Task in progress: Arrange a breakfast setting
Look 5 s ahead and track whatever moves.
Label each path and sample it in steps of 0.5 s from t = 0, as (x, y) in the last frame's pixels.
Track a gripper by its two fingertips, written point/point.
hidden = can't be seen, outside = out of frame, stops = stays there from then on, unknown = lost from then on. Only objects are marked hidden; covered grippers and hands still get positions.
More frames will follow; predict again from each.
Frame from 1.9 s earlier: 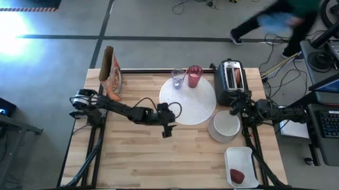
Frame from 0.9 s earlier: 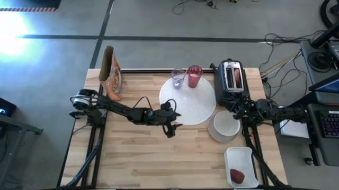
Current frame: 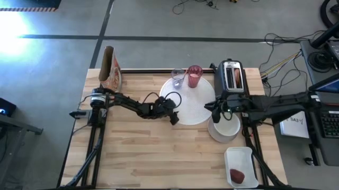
round white placemat: (188, 99) (188, 100) (184, 108) (180, 114) (175, 120) (170, 125) (168, 127) stops
clear purple cup: (178, 78) (177, 79) (176, 85) (172, 91) (167, 96) (162, 101) (160, 103) stops
translucent red cup: (194, 76) (194, 77) (193, 84) (189, 91) (185, 97) (180, 103) (178, 106) stops
robot's left gripper: (174, 106)/(178, 112) (169, 109)/(173, 114) (166, 117)/(169, 123) (159, 123)/(163, 129) (150, 128)/(153, 135) (147, 130)/(150, 137) (144, 132)/(147, 139) (144, 132)/(147, 139) (146, 130)/(149, 137) stops
robot's right gripper: (204, 106)/(205, 105) (203, 109)/(204, 108) (203, 109)/(203, 108) (201, 111)/(201, 110) (195, 117)/(195, 116) (191, 120)/(192, 119) (191, 123)/(191, 122) (185, 124)/(185, 121) (189, 116)/(187, 112) (182, 113)/(181, 108) (182, 113)/(180, 109)

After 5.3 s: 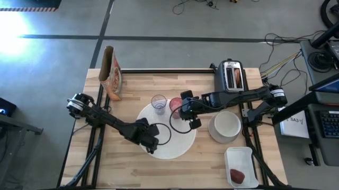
robot's left gripper: (151, 130)/(154, 138) (154, 118)/(155, 126) (154, 106)/(155, 114) (156, 103)/(155, 112) (159, 105)/(158, 113) (158, 108)/(158, 111) (158, 108)/(158, 108) (158, 89)/(158, 89) (156, 85)/(156, 85) (157, 81)/(157, 81) (159, 77)/(159, 78)

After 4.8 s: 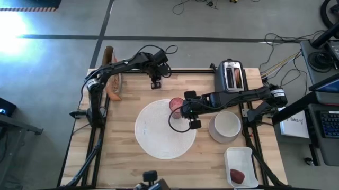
robot's left gripper: (158, 79)/(158, 80) (158, 75)/(159, 78) (155, 77)/(155, 80) (155, 86)/(155, 89) (149, 118)/(148, 122) (156, 124)/(156, 128) (161, 138)/(161, 141) (167, 144)/(166, 148) (167, 141)/(167, 144) (166, 141)/(166, 145) (159, 137)/(159, 141)
robot's right gripper: (184, 113)/(183, 110) (184, 113)/(183, 110) (184, 113)/(184, 110) (187, 113)/(187, 110) (198, 117)/(199, 114) (205, 128)/(206, 125) (213, 130)/(215, 128) (219, 130)/(221, 128) (220, 130)/(222, 128) (222, 130)/(222, 130) (216, 134)/(216, 134)

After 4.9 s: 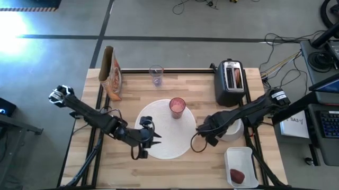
white bowl: (228, 123) (198, 129) (180, 131) (170, 129) (162, 128) (157, 126) (156, 126) (155, 123) stops
robot's left gripper: (161, 138)/(161, 142) (156, 136)/(156, 140) (150, 133)/(150, 137) (146, 137)/(146, 141) stops
robot's right gripper: (219, 133)/(219, 133) (195, 144)/(195, 144) (187, 146)/(187, 146) (180, 139)/(180, 139) (172, 136)/(172, 136) (165, 134)/(165, 134) (163, 134)/(163, 134) (162, 131)/(162, 131) (160, 131)/(160, 131) stops

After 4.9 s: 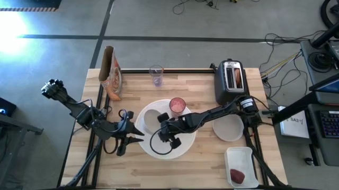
pale pink plate: (228, 127) (228, 127) (228, 127) (228, 127) (228, 127) (228, 127) (228, 127) (228, 127) (228, 127) (226, 124) (216, 126)
robot's left gripper: (144, 136)/(143, 140) (144, 136)/(143, 140) (144, 136)/(143, 140) (144, 136)/(143, 140) (144, 136)/(143, 140) (145, 142)/(144, 146) stops
robot's right gripper: (160, 133)/(160, 133) (159, 133)/(159, 133) (161, 131)/(161, 131) (161, 133)/(161, 131) (160, 130)/(160, 127) (176, 129)/(176, 126) (204, 131)/(205, 128) (214, 134)/(216, 130) (213, 136)/(215, 133) (213, 134)/(213, 134) (211, 134)/(211, 134)

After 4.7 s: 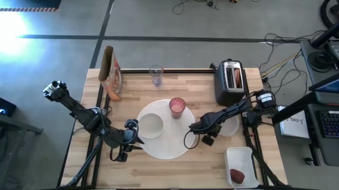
pale pink plate: (225, 122) (210, 129) (196, 136) (186, 139) (179, 141) (177, 139) (177, 136) stops
robot's right gripper: (214, 134)/(214, 134) (208, 136)/(208, 136) (200, 148)/(200, 148) (194, 155)/(194, 155) (191, 152)/(191, 152) (192, 146)/(192, 146) (190, 143)/(190, 143) (190, 143)/(190, 143) (190, 143)/(190, 143) (191, 144)/(189, 142) (187, 144)/(186, 142)

